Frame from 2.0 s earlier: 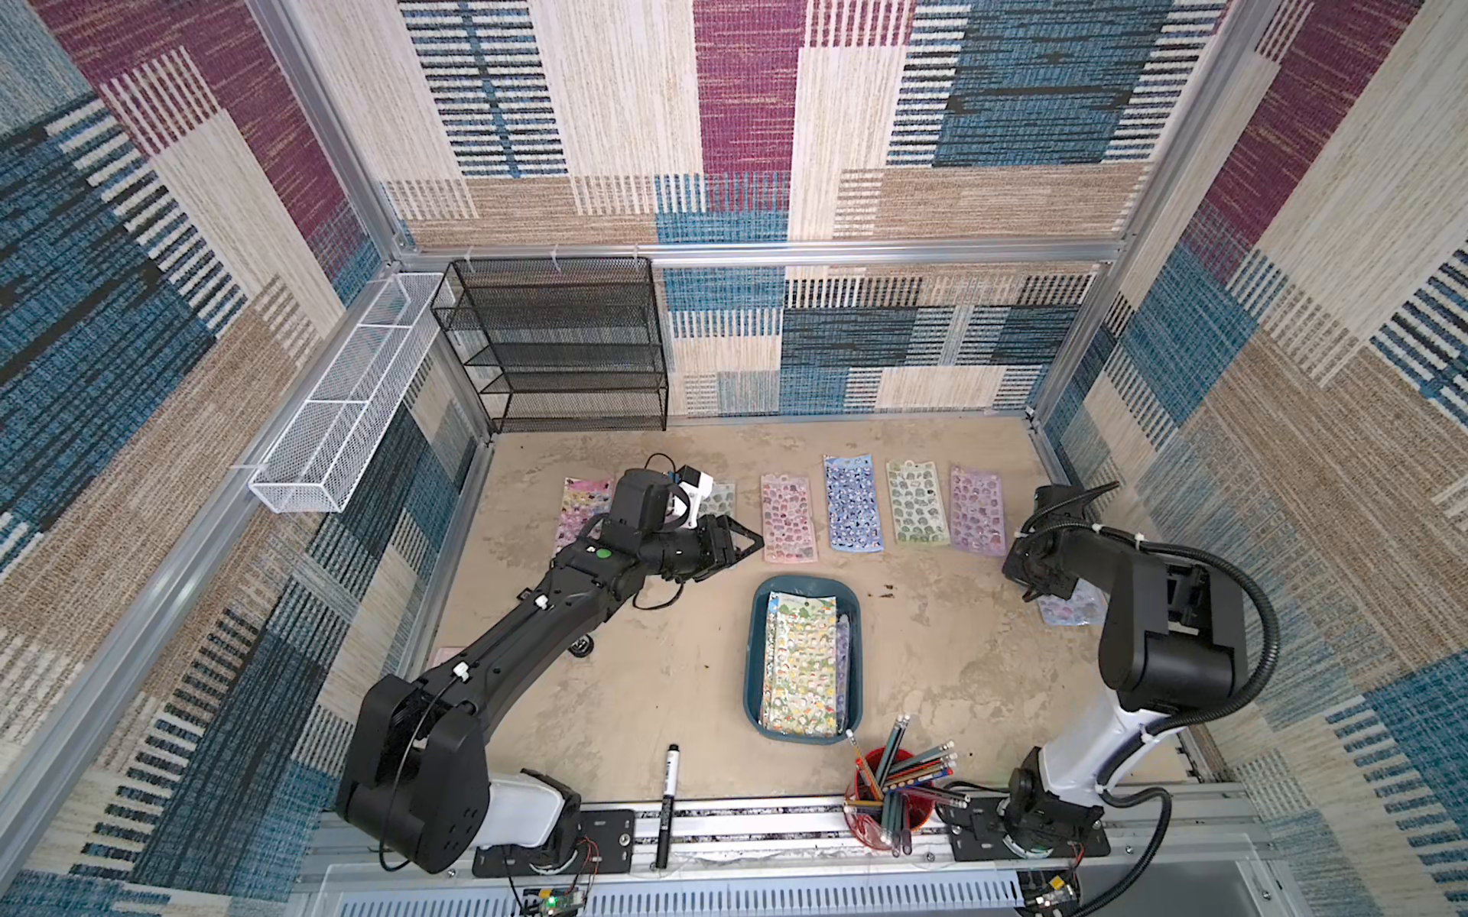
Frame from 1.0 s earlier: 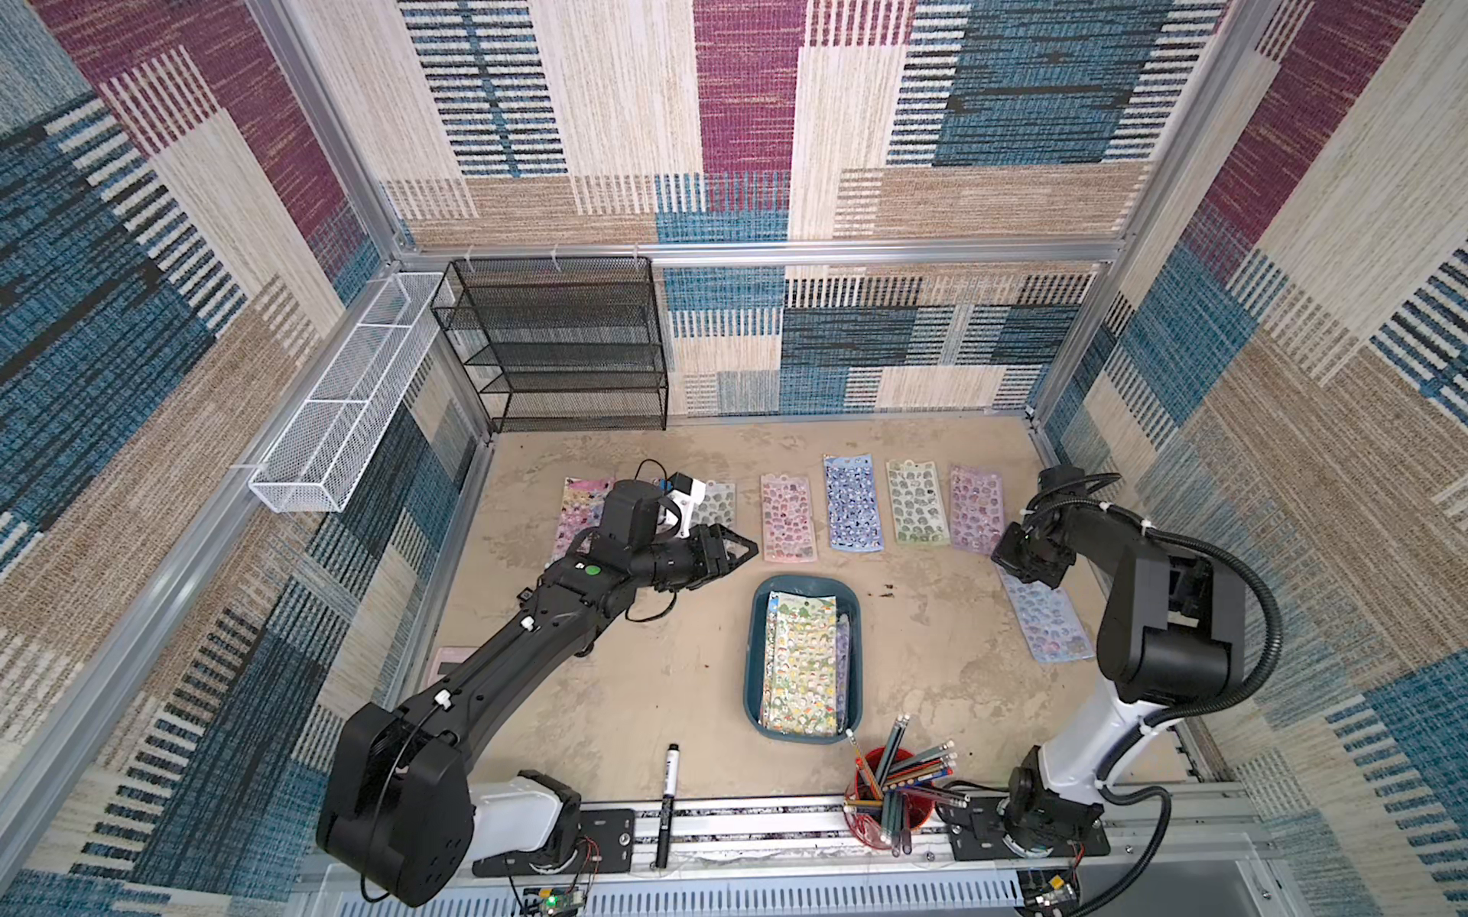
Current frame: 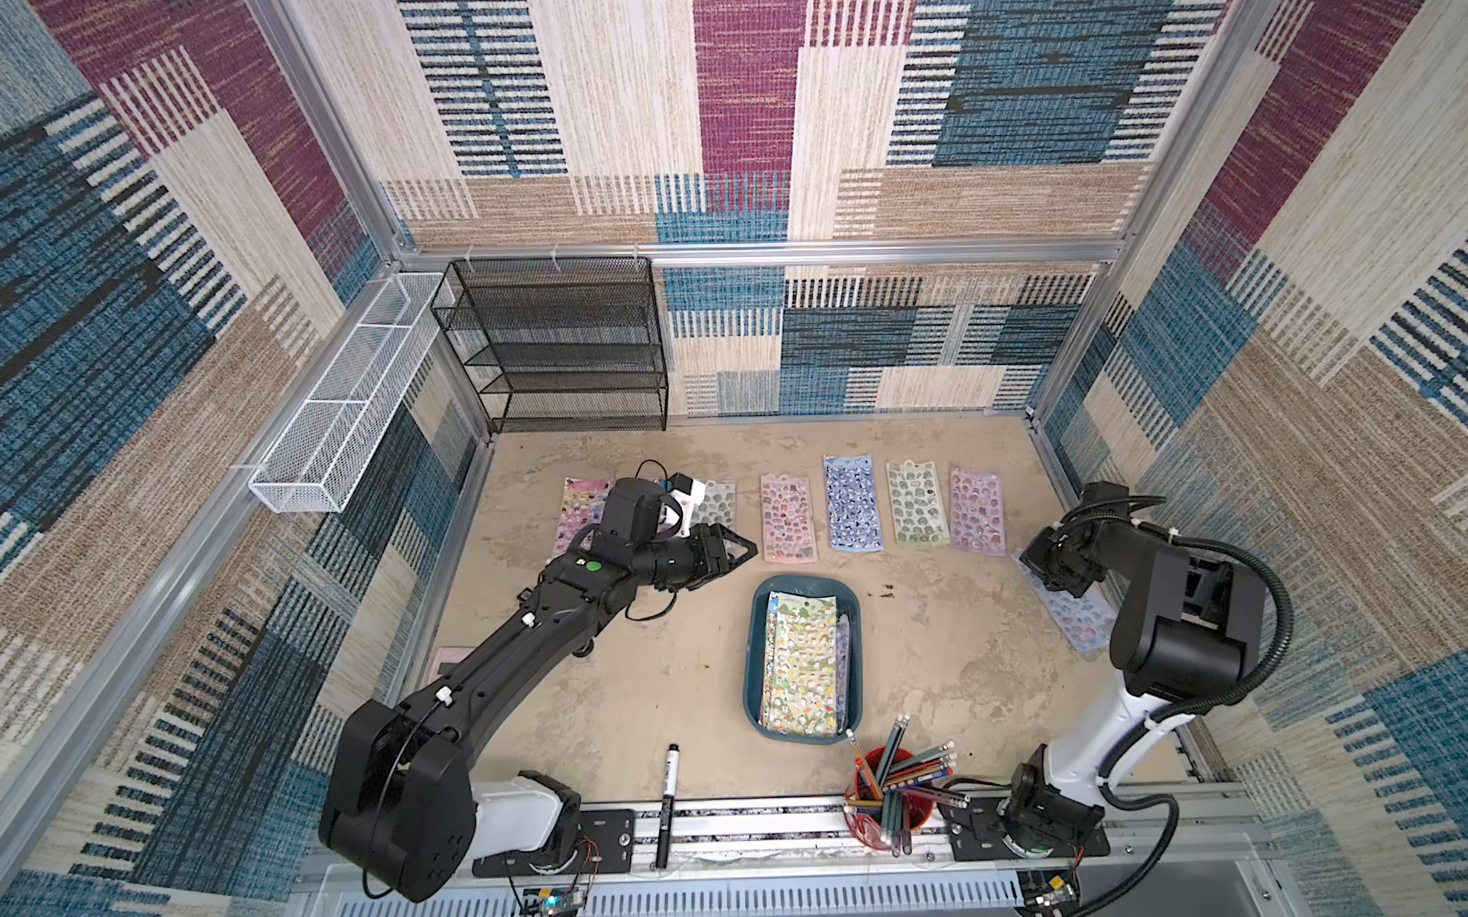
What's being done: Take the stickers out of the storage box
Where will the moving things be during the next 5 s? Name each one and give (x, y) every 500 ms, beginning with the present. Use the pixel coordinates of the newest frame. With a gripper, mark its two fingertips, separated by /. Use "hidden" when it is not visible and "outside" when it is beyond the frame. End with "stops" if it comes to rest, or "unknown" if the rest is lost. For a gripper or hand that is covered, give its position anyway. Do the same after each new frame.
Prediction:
teal storage box: (803, 658) (803, 658) (803, 658) (803, 658) (803, 658) (803, 658) (803, 658) (803, 658) (791, 656) (775, 657) (771, 658)
green and yellow sticker sheet: (801, 663) (801, 663) (801, 663) (801, 663) (801, 663) (801, 663) (801, 663) (799, 663) (778, 661) stops
pink and blue sticker sheet: hidden hidden hidden hidden hidden hidden hidden (810, 663) (796, 661) (781, 662) (778, 663)
robot's left gripper: (736, 560)/(756, 550) (739, 548)/(759, 538) (729, 551)/(750, 541) (723, 554)/(746, 543) (721, 545)/(745, 534) (704, 576)/(731, 566) (712, 627)/(746, 621) (739, 626)/(757, 624) (745, 620)/(770, 617) (726, 628)/(755, 625) (708, 628)/(734, 625)
robot's right gripper: (1035, 571)/(1036, 571) (1043, 526)/(1044, 526) (983, 508)/(984, 508) (977, 497)/(978, 498) (985, 504)/(985, 504) (963, 520)/(966, 521) (860, 560)/(877, 558) (826, 627)/(827, 627) (788, 632)/(788, 632) (772, 627)/(778, 626) (788, 610)/(789, 610)

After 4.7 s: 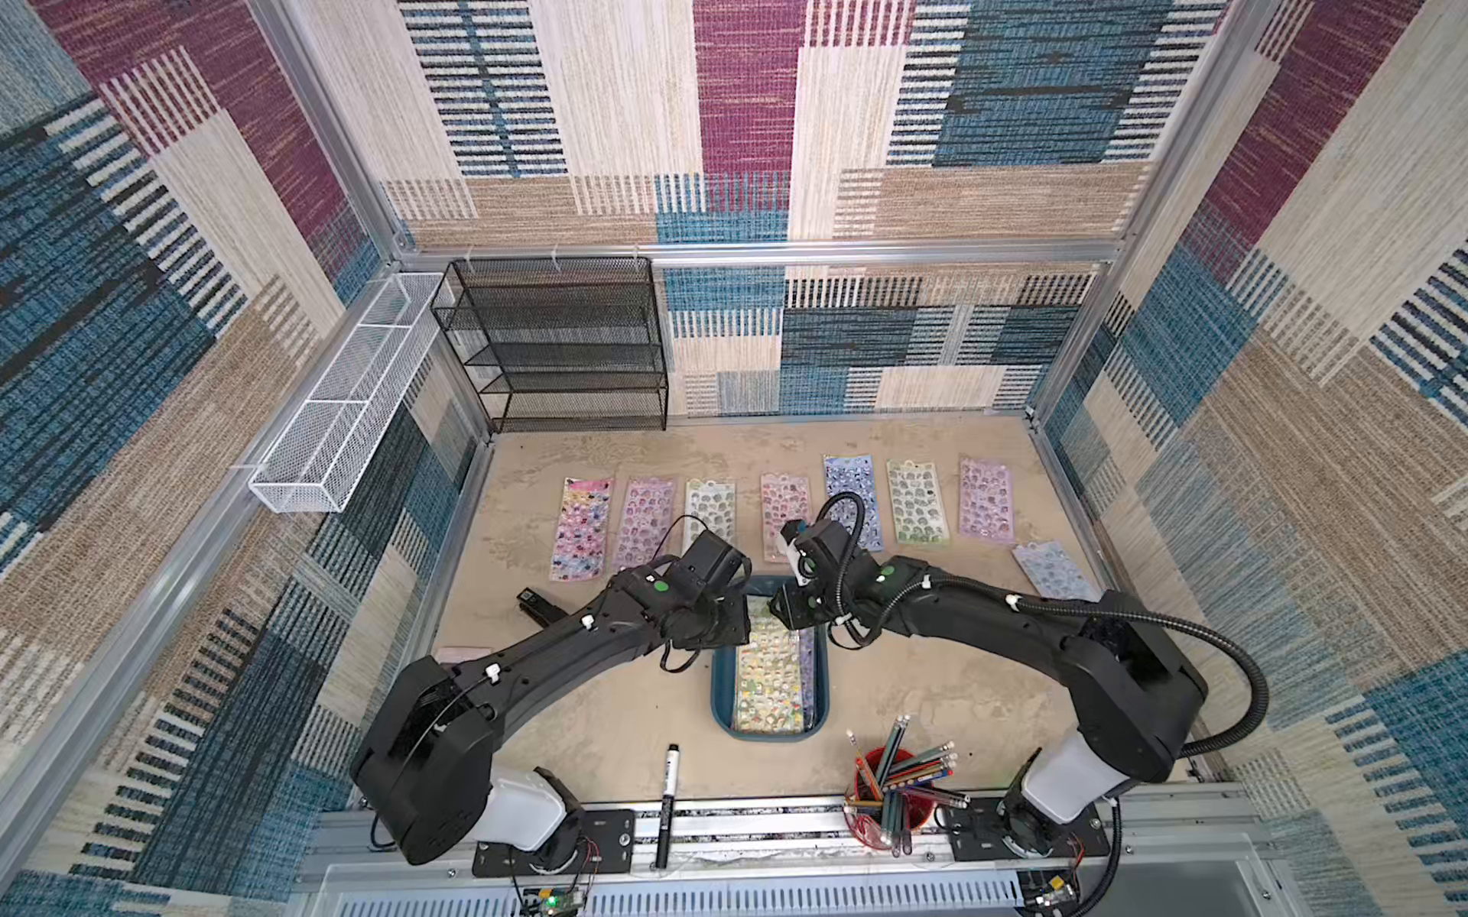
teal storage box: (771, 658) (771, 658) (766, 660) (768, 660) (783, 658) (778, 660) (762, 651) (745, 633) stops
green and yellow sticker sheet: (768, 663) (768, 663) (757, 665) (768, 664) (783, 663) (773, 665) (759, 656) (759, 619) (773, 579) (773, 573) (766, 586)
pink and blue sticker sheet: (778, 663) (778, 663) (773, 665) (775, 664) (790, 663) (784, 665) (768, 656) hidden (741, 635) stops
robot's left gripper: (720, 631)/(750, 628) (702, 636)/(728, 633) (716, 664)/(737, 661) (717, 669)/(720, 669) (739, 663)/(741, 663) (725, 667)/(728, 666) (711, 661)/(714, 660) (693, 646)/(696, 645) (668, 635)/(698, 624) (687, 581)/(724, 573) (752, 561)/(753, 561)
robot's right gripper: (770, 608)/(785, 605) (788, 636)/(790, 636) (753, 659)/(755, 659) (748, 655)/(758, 654) (775, 628)/(798, 623) (768, 649)/(802, 640) (772, 631)/(778, 629) (778, 596)/(779, 596) (789, 559)/(789, 559) (789, 554)/(790, 554) (782, 570)/(782, 570)

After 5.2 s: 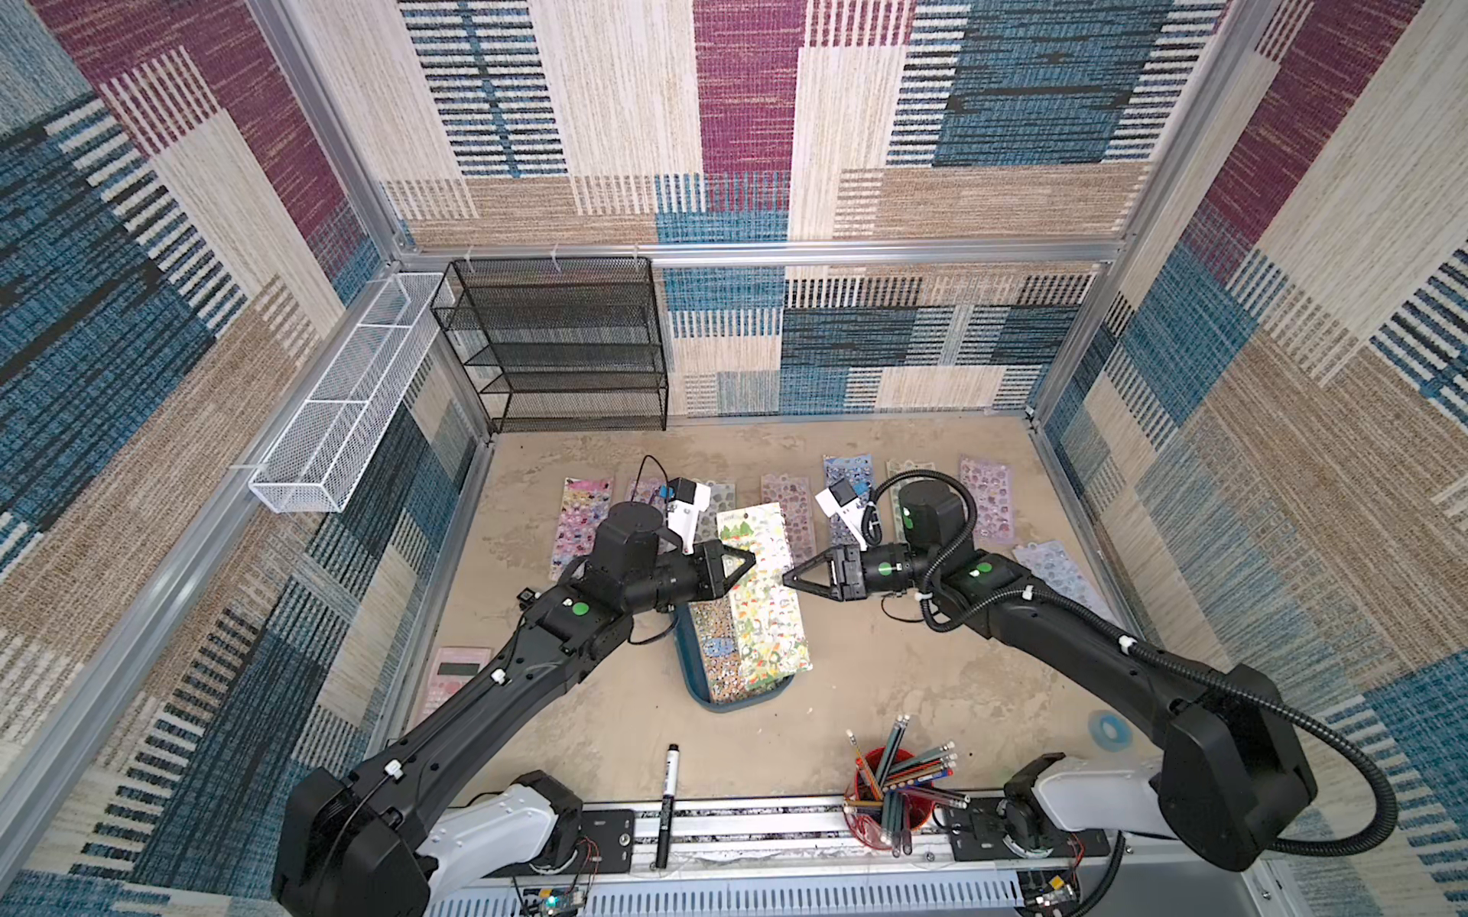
green and yellow sticker sheet: (764, 591) (768, 579) (800, 553) (908, 593) (945, 619) (966, 625) (977, 624) stops
robot's left gripper: (752, 559)/(754, 559) (756, 552)/(758, 552) (728, 545)/(752, 541) (697, 558)/(726, 556) (714, 571)/(740, 570) (716, 575)/(742, 575) (721, 574)/(746, 573) (721, 581)/(746, 580) (722, 581)/(747, 579) (695, 570)/(726, 568) (661, 623)/(695, 617)
robot's right gripper: (784, 580)/(790, 578) (778, 618)/(782, 617) (808, 575)/(808, 575) (923, 618)/(924, 618) (963, 647)/(964, 647) (988, 655)/(1024, 653) (972, 610)/(974, 610) (971, 609)/(972, 609) (985, 601)/(985, 602) (1006, 514)/(1007, 514) (838, 544)/(846, 543)

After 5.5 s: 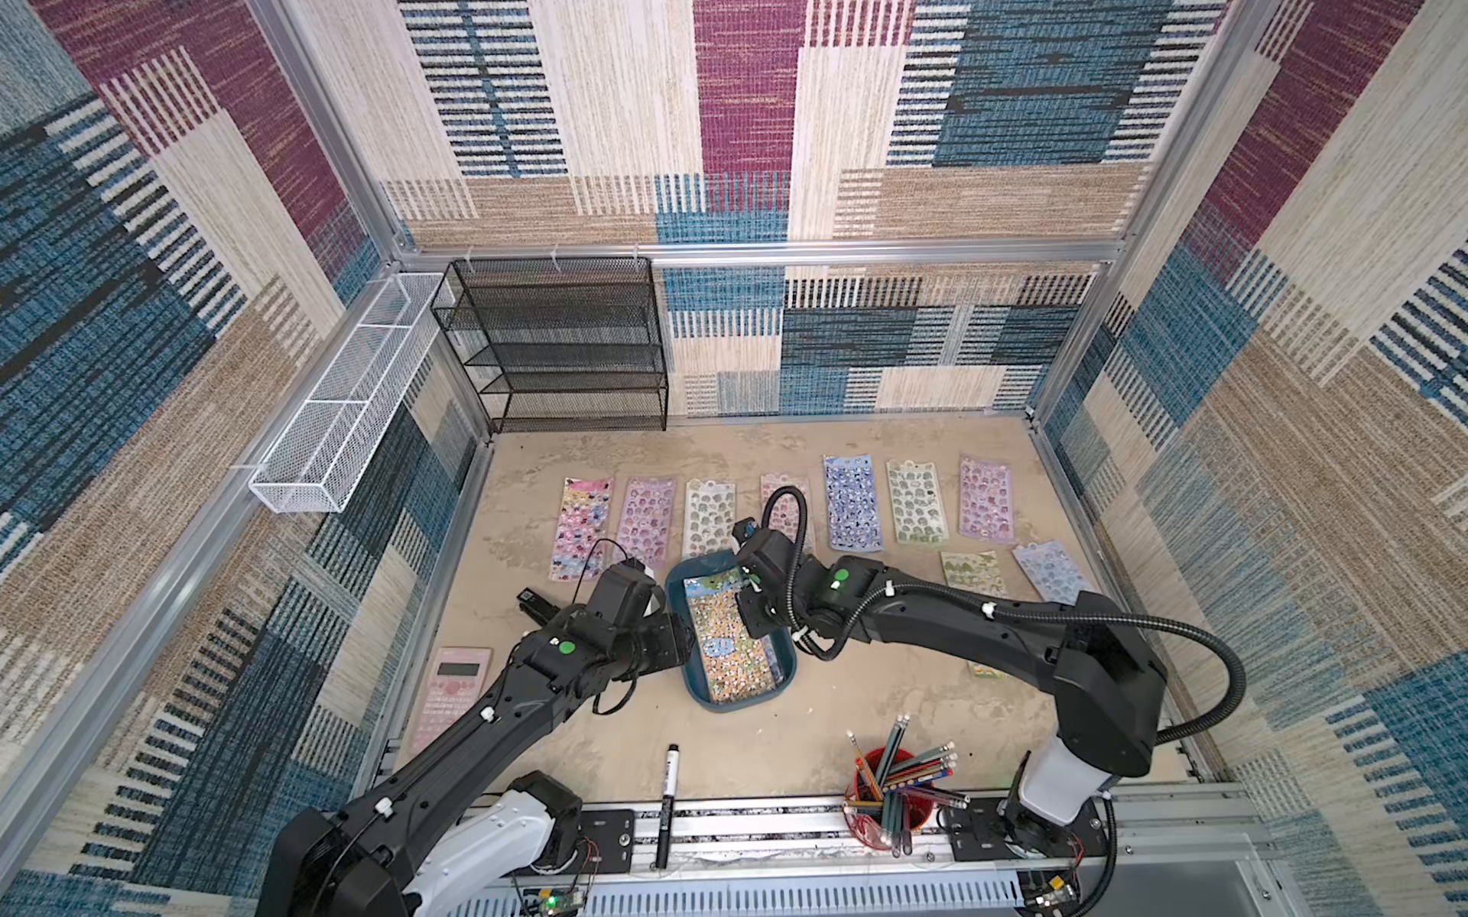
robot's left gripper: (663, 646)/(694, 637) (678, 649)/(701, 642) (688, 652)/(698, 649) (697, 647)/(700, 646) (697, 645)/(700, 644) (693, 647)/(696, 646) (689, 653)/(692, 652) (695, 641)/(706, 637) (689, 636)/(713, 627) (675, 630)/(696, 622) (697, 623)/(698, 623)
robot's right gripper: (746, 600)/(755, 596) (738, 627)/(738, 626) (704, 654)/(705, 653) (700, 632)/(714, 625) (718, 645)/(740, 639) (718, 645)/(741, 639) (716, 657)/(728, 655) stops

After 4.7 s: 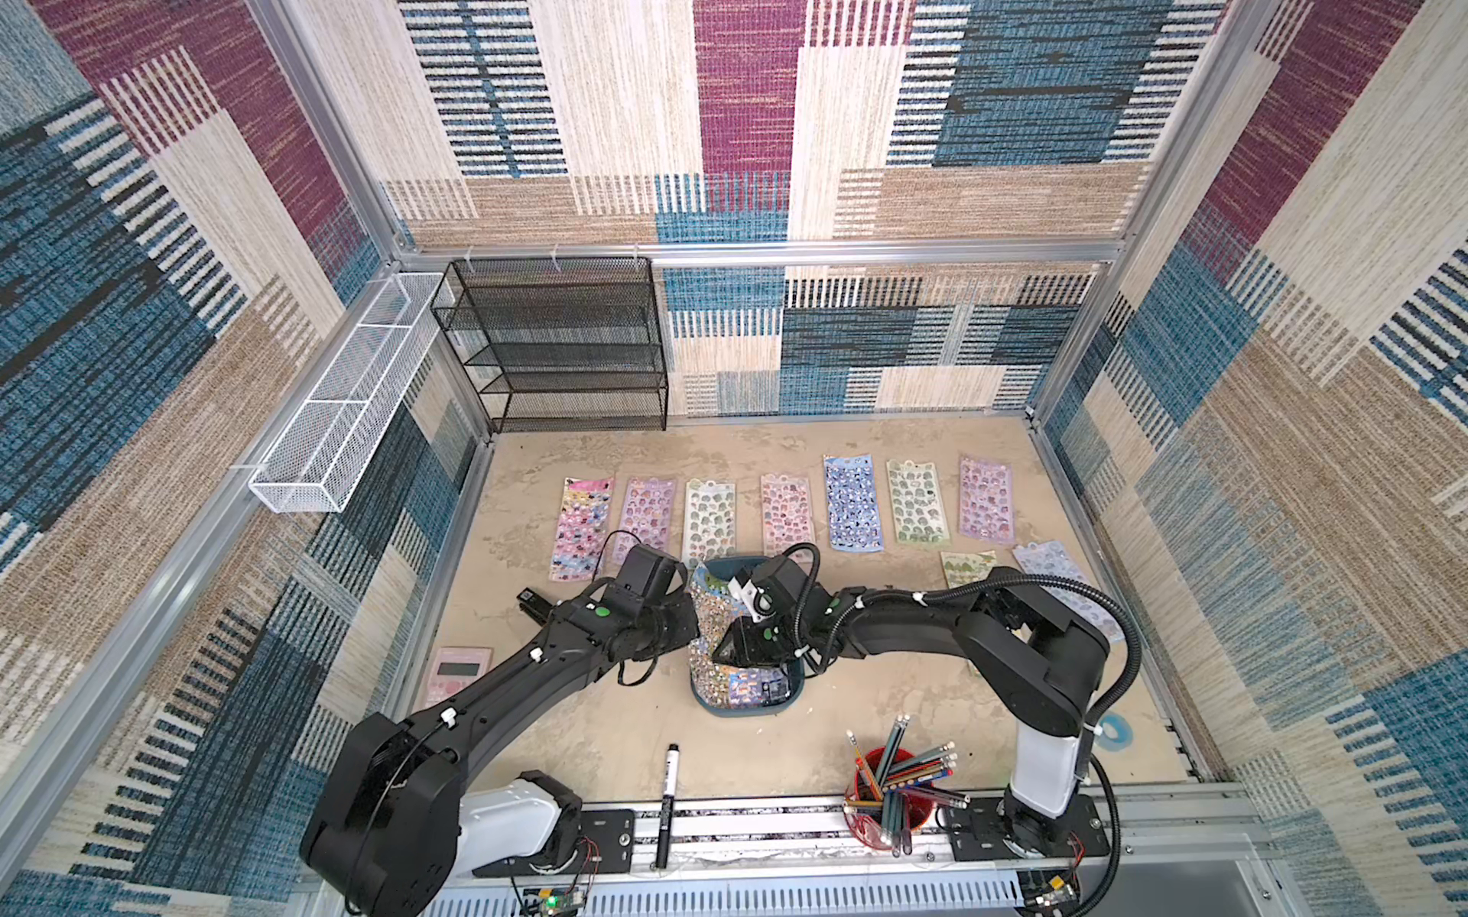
orange multicolour sticker sheet: (716, 635) (718, 628) (726, 586) (733, 544) (740, 529) (775, 501) (836, 531) (870, 581) (890, 616) (899, 626) (902, 628)
robot's left gripper: (692, 627)/(693, 626) (697, 613)/(698, 613) (690, 563)/(691, 563) (708, 537)/(709, 537) (718, 526)/(719, 526) (683, 523)/(715, 519) (658, 535)/(694, 532) (661, 544)/(697, 540) stops
robot's right gripper: (715, 660)/(730, 660) (723, 639)/(743, 638) (765, 551)/(790, 548) (764, 550)/(783, 546) (750, 561)/(750, 561) (787, 529)/(787, 529) (857, 558)/(858, 558) (892, 611)/(893, 611) (906, 636)/(907, 636) (919, 647)/(920, 647) (921, 646)/(942, 648)

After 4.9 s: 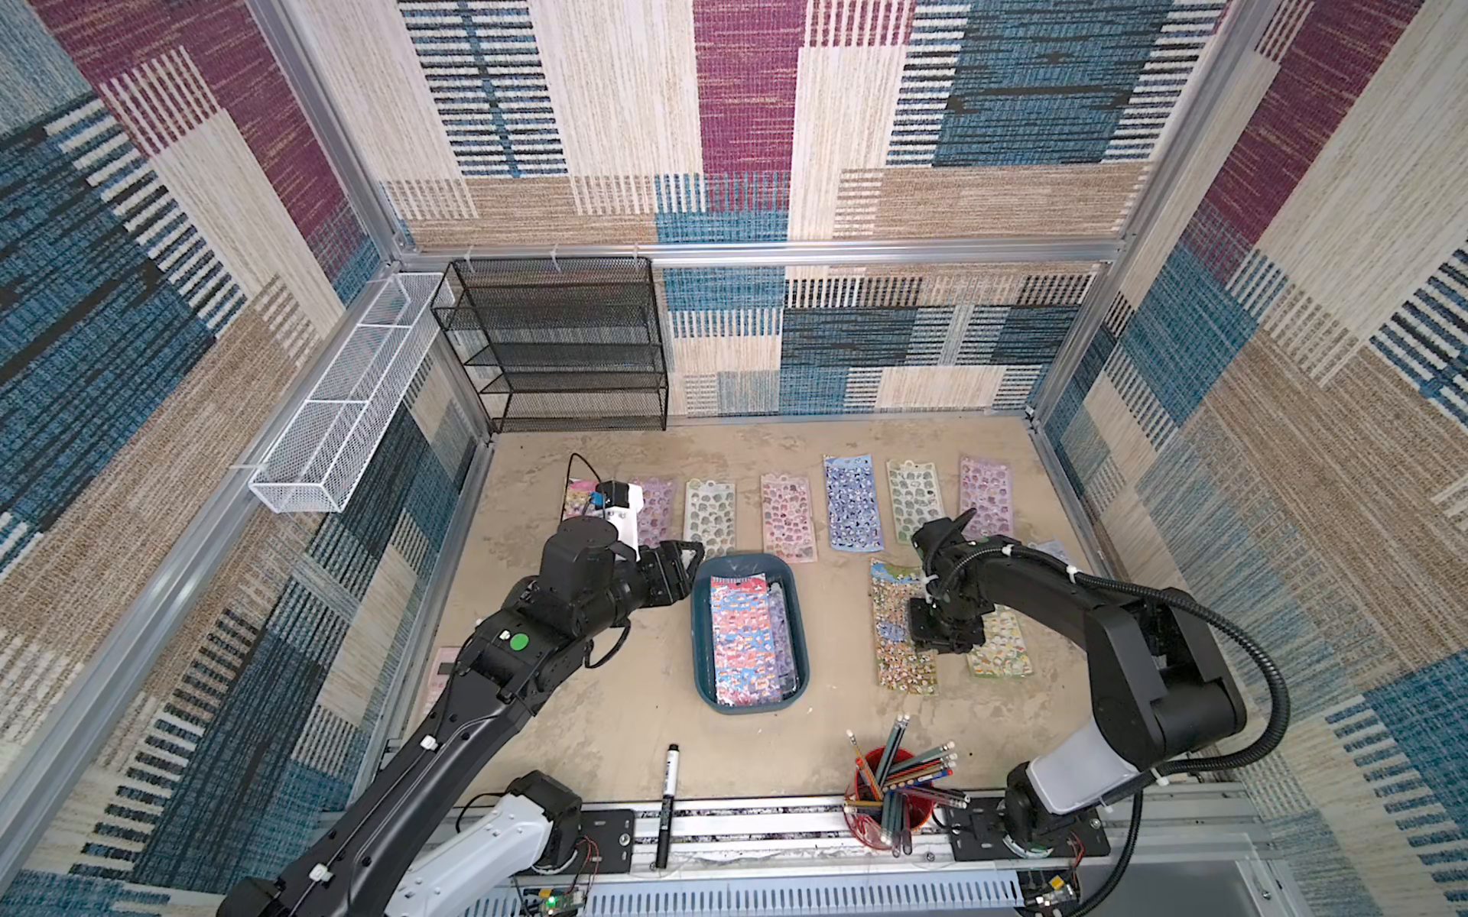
pink and blue sticker sheet: (750, 640) (750, 640) (750, 640) (750, 640) (750, 640) (735, 641) (731, 643) (729, 644) (720, 644) (711, 638) (704, 635)
robot's left gripper: (667, 554)/(701, 548) (654, 567)/(693, 561) (652, 598)/(691, 591) (660, 619)/(697, 612) (673, 628)/(706, 621) (699, 634)/(717, 629) (703, 638)/(706, 637) (699, 635)/(703, 634) (689, 631)/(712, 625) (671, 620)/(700, 613) (672, 623)/(697, 616)
robot's right gripper: (917, 649)/(938, 650) (933, 564)/(954, 567) (860, 545)/(877, 546) (776, 589)/(788, 586) (759, 618)/(762, 617) (729, 633)/(731, 632) (727, 634)/(731, 632) (740, 631)/(747, 629) (733, 645)/(738, 643) (720, 638)/(725, 636) (720, 638)/(724, 636)

